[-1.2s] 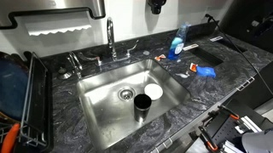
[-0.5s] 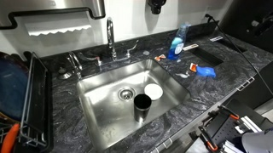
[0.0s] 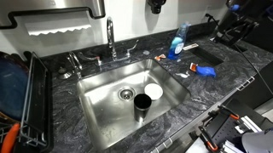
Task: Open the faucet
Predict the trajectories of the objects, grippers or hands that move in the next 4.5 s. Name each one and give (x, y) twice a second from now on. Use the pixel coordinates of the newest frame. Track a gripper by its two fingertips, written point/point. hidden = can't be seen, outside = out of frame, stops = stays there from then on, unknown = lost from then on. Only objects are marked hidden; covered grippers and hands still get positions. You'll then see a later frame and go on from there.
black robot gripper: (213, 41)/(227, 46) (185, 41)/(198, 47) (176, 42)/(188, 47) (168, 42)/(180, 48) (160, 42)/(171, 49) (147, 42)/(157, 47) (140, 41)/(150, 47) (138, 42)/(148, 48) (138, 43)/(150, 48) (141, 45)/(155, 49)

